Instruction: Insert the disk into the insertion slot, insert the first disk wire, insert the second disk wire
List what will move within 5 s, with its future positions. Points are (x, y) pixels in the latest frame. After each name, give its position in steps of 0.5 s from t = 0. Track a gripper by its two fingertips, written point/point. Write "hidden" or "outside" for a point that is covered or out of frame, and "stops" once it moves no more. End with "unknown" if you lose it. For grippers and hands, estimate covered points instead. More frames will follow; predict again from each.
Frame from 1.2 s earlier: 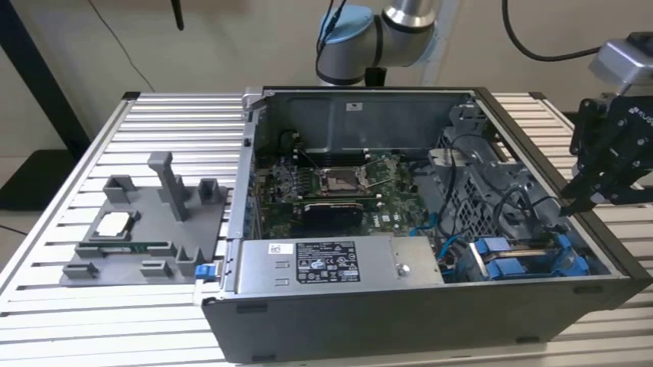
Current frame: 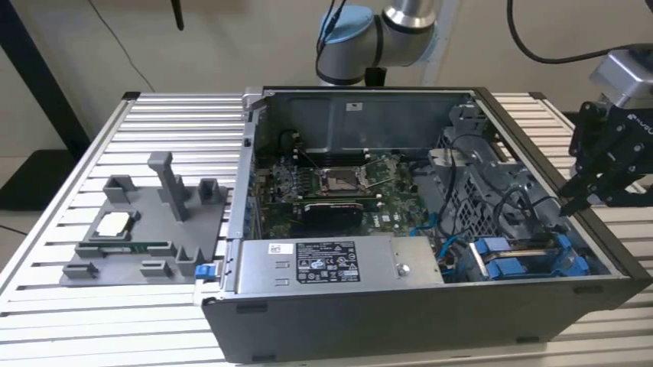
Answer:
black disk cable: (525, 207) (524, 207) (523, 206) (522, 206) (521, 206) (517, 202) (513, 199) (509, 195) (507, 194) stops
gripper: (566, 194)/(574, 206) (567, 198)/(576, 210) (568, 204)/(572, 210) (570, 204)/(573, 208) (565, 199)/(567, 203) (557, 197)/(559, 201) (550, 194)/(552, 198) (542, 192)/(544, 196) (532, 190)/(534, 194) (526, 191)/(529, 195) (526, 191)/(528, 196)

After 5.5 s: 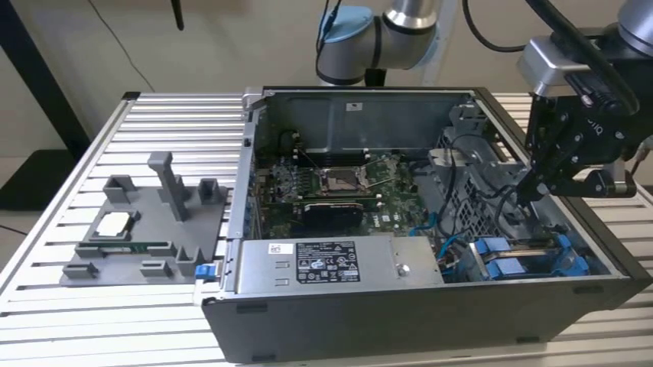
black disk cable: (500, 193) (501, 194) (502, 197) (503, 203) (504, 207) (504, 210) stops
gripper: (526, 192)/(528, 196) (526, 192)/(528, 196) (527, 197)/(529, 201) (530, 206)/(532, 210) (532, 215)/(534, 220) (533, 221)/(535, 226) (533, 224)/(535, 229) stops

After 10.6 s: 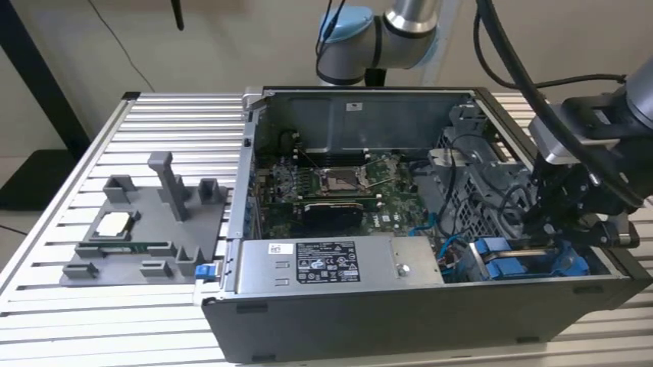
gripper: (530, 220)/(536, 231) (532, 218)/(538, 229) (534, 214)/(539, 224) (533, 207)/(538, 218) (532, 201)/(538, 212) (532, 201)/(537, 212) (533, 204)/(535, 209) (533, 205)/(535, 210) (532, 206)/(534, 210) (532, 206)/(534, 211) (529, 210)/(531, 214)

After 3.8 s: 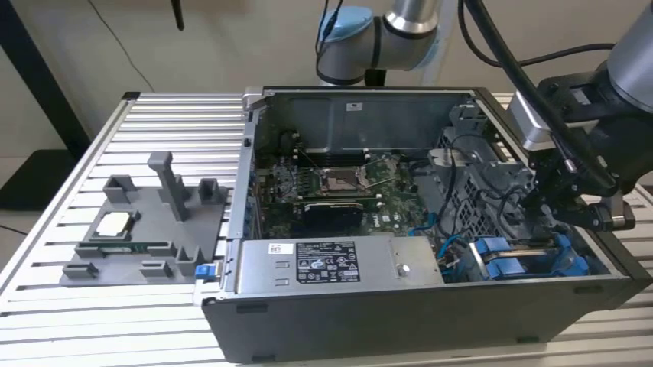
gripper: (532, 206)/(534, 210) (532, 206)/(534, 210) (531, 208)/(533, 213) (526, 213)/(528, 217) (529, 215)/(531, 219) (535, 216)/(538, 221) stops

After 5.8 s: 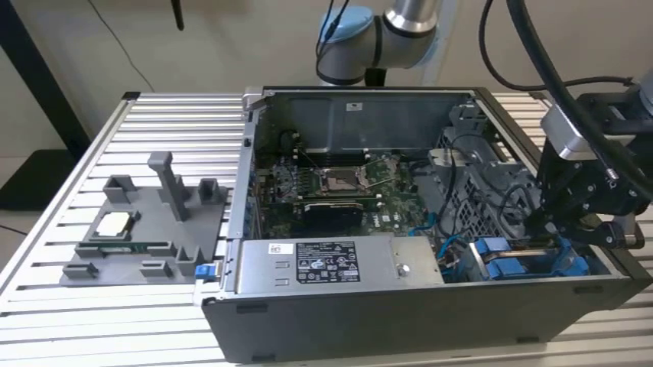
gripper: (534, 225)/(536, 229) (530, 228)/(532, 233) (528, 231)/(530, 235) (528, 232)/(530, 237) (526, 233)/(528, 239) (528, 222)/(533, 233) (531, 219)/(536, 229) (533, 214)/(538, 224) (533, 206)/(537, 217) (533, 198)/(538, 209) (533, 192)/(538, 203)

